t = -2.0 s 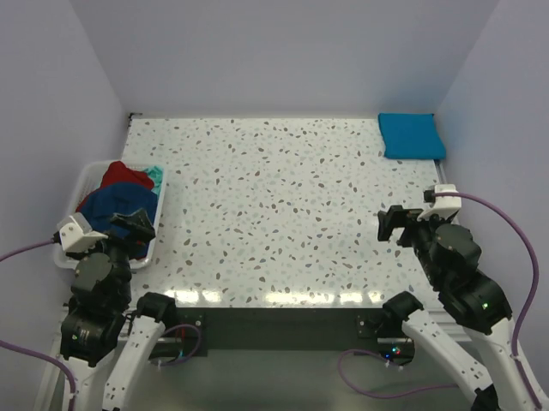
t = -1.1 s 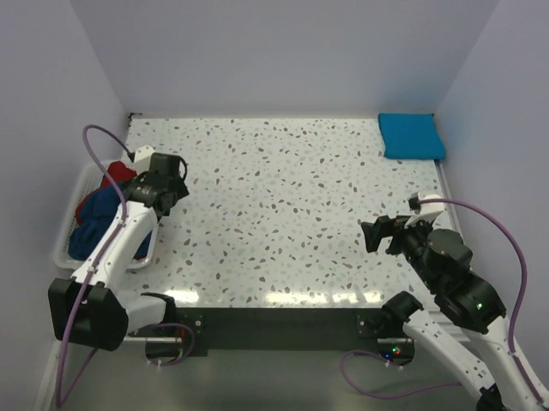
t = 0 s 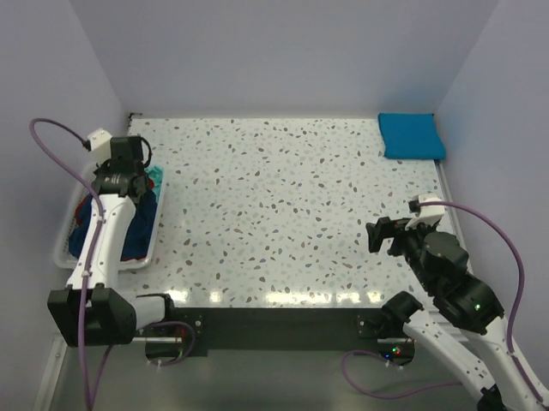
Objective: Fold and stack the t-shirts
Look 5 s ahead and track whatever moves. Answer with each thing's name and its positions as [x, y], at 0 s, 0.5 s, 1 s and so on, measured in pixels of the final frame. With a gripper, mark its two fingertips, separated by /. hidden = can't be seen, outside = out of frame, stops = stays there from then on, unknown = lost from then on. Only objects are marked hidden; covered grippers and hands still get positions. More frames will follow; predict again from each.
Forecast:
navy t-shirt with cartoon print: [115, 218] [213, 174] [295, 160] [308, 188] [311, 194] [311, 194] [300, 196] [286, 199] stops
robot's left gripper: [123, 185]/[123, 185] [205, 69]/[205, 69] [210, 168]/[236, 171] [205, 224]/[232, 223] [203, 230]/[226, 223] [215, 224]/[234, 219] [203, 191]/[203, 191] [168, 196]/[193, 192] [203, 242]/[223, 237] [218, 250]/[232, 242] [224, 243]/[229, 240]
robot's right gripper: [367, 223]/[401, 218] [366, 220]/[401, 215] [360, 219]/[393, 213] [322, 226]/[348, 220] [293, 224]/[313, 217] [279, 230]/[295, 222] [297, 216]/[297, 216] [299, 205]/[311, 198] [297, 225]/[308, 219] [319, 225]/[331, 222] [340, 228]/[353, 229]

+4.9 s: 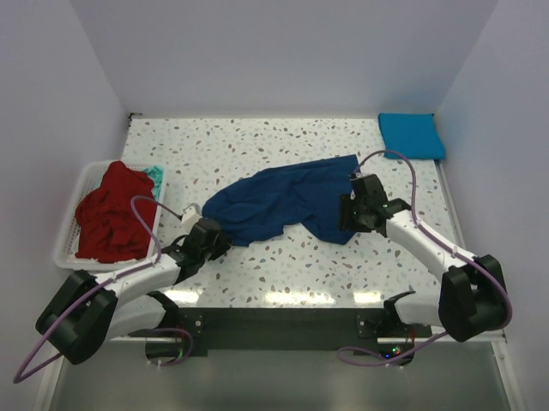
robot's left gripper: [225, 243]/[230, 240] [223, 239]/[223, 239] [211, 220]/[211, 220] [199, 201]/[199, 201] [204, 173]/[218, 172] [199, 224]/[215, 220] [210, 233]/[221, 229] [217, 234]/[221, 232] [217, 230]/[221, 228] [220, 230]/[221, 229] [220, 207]/[220, 207]
robot's right gripper: [337, 226]/[350, 227] [345, 232]/[357, 236] [355, 228]/[355, 228] [383, 196]/[383, 196] [358, 179]/[375, 180] [347, 201]/[365, 204] [338, 204]/[355, 208] [338, 206]/[355, 209] [338, 207]/[355, 210] [341, 209]/[359, 213] [354, 189]/[369, 199]

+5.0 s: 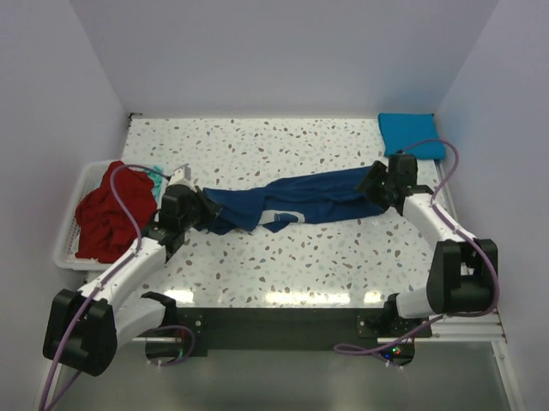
navy t-shirt with cartoon print: [290, 201] [290, 201] [290, 201] [290, 201] [290, 201] [290, 201] [290, 201] [275, 174] [254, 113] [238, 142] [269, 209]
robot's left gripper: [220, 207]/[220, 207] [219, 212]/[219, 212] [214, 207]/[214, 207] [212, 208]/[212, 208] [213, 209]/[213, 209] [213, 209]/[213, 209] [214, 201]/[214, 201] [193, 126]/[193, 126] [120, 38]/[120, 38] outside [162, 75]/[162, 75]
robot's right gripper: [354, 189]/[369, 199] [349, 190]/[358, 203] [367, 180]/[369, 182] [374, 192]/[384, 201] [382, 194]/[389, 202] [377, 193]/[381, 198] [381, 186]/[381, 186] [393, 125]/[393, 125] [423, 75]/[423, 75] [472, 68]/[472, 68] [407, 111]/[407, 111]

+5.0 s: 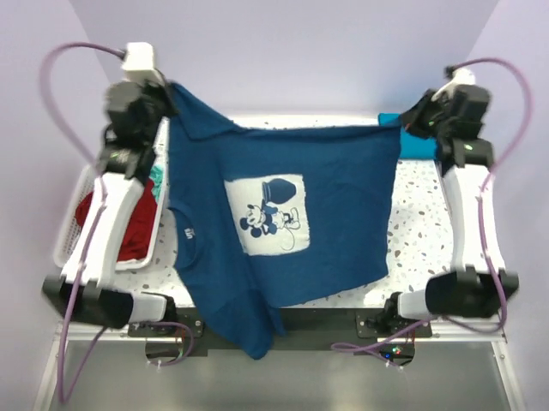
navy t-shirt with cartoon print: [271, 214] [285, 233] [285, 232] [285, 233] [285, 237] [285, 241] stops
robot's left gripper: [172, 86]/[172, 86] [216, 151]/[216, 151] [222, 149]/[222, 149] [220, 152]/[220, 152] [215, 163]/[215, 163] [213, 188]/[213, 188] [218, 205]/[218, 205] [244, 210]/[244, 210] [254, 213]/[254, 213] [255, 213]/[255, 213] [240, 172]/[240, 172]
robot's right gripper: [401, 118]/[401, 118] [372, 164]/[372, 164] [374, 153]/[374, 153] [376, 164]/[376, 164] [385, 167]/[385, 167] [391, 185]/[391, 185] [383, 194]/[394, 199] [364, 170]/[384, 175] [322, 172]/[340, 173] [300, 189]/[317, 187] [274, 205]/[286, 199]

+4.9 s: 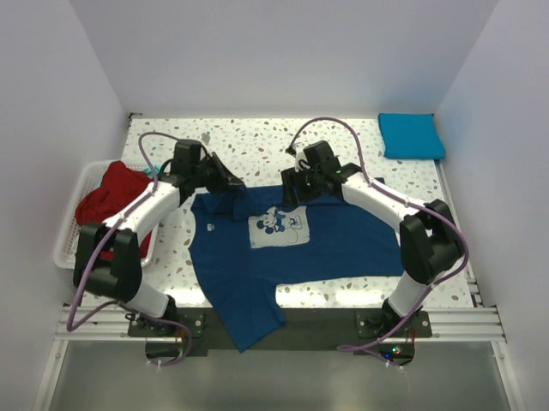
robot's left gripper: [242, 183]/[242, 183] [243, 175]/[243, 175] [242, 176]/[242, 176] [242, 178]/[242, 178] [241, 179]/[241, 179] [236, 182]/[236, 182] [220, 218]/[220, 218] [220, 245]/[220, 245] [230, 256]/[230, 256] [229, 253]/[236, 249] [197, 217]/[214, 207]
robot's right gripper: [283, 203]/[297, 197] [251, 215]/[259, 208] [231, 206]/[237, 200] [229, 210]/[235, 205] [233, 208]/[234, 207] [238, 208]/[238, 208] [257, 225]/[257, 225] [262, 230]/[262, 230] [267, 235]/[267, 234] [267, 238]/[273, 225] [321, 178]/[336, 174]

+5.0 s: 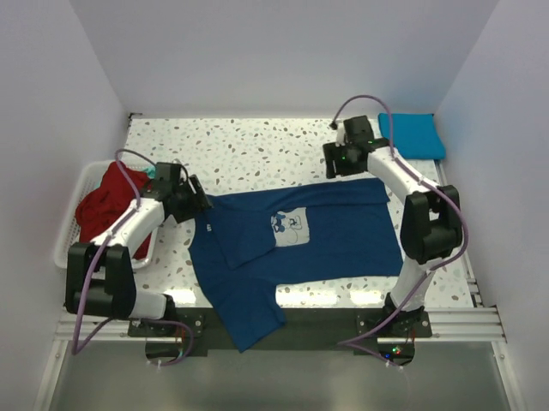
navy t-shirt with cartoon print: [285, 242] [285, 242] [285, 242] [284, 239] [283, 238] [283, 237] [283, 234] [284, 216] [285, 208] stops
robot's left gripper: [195, 215]/[212, 206] [199, 200]/[207, 195] [200, 197]/[200, 197] [196, 192]/[196, 192] [192, 186]/[199, 183] [207, 176]/[218, 173] [216, 198]/[224, 197] [221, 170]/[232, 168] [206, 167]/[225, 162] [197, 227]/[207, 224] [197, 241]/[206, 239]
robot's right gripper: [326, 177]/[342, 173] [364, 172]/[379, 177] [369, 181]/[382, 188] [369, 178]/[382, 184] [367, 173]/[380, 179] [353, 166]/[365, 171] [347, 178]/[359, 183] [347, 158]/[359, 163] [348, 159]/[362, 164] [346, 201]/[363, 204] [354, 212]/[371, 214]

